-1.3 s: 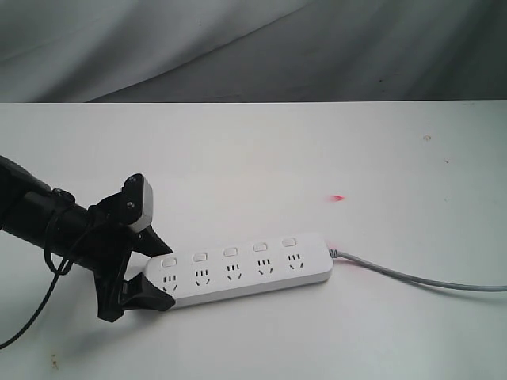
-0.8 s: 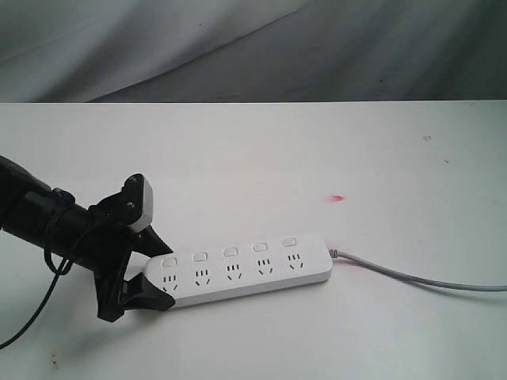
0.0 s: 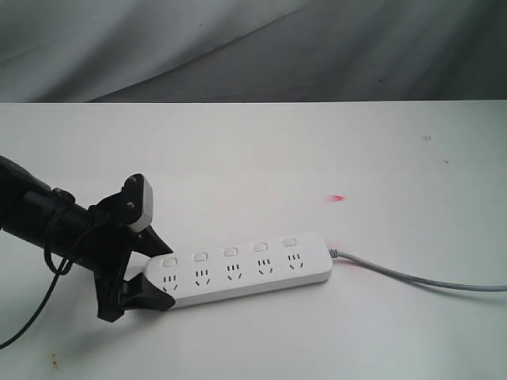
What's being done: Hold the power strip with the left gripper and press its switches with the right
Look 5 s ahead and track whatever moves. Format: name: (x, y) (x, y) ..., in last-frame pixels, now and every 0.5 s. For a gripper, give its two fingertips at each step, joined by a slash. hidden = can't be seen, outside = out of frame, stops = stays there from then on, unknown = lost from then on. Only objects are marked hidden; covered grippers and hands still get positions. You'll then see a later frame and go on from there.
white power strip: (238, 271) (239, 294) (240, 265) (239, 255) stops
robot's left gripper: (158, 243)/(164, 287) (159, 254)/(159, 300) (161, 228)/(173, 267) (154, 225)/(168, 278) (117, 124)/(138, 165) (41, 1)/(42, 1) outside outside outside outside outside

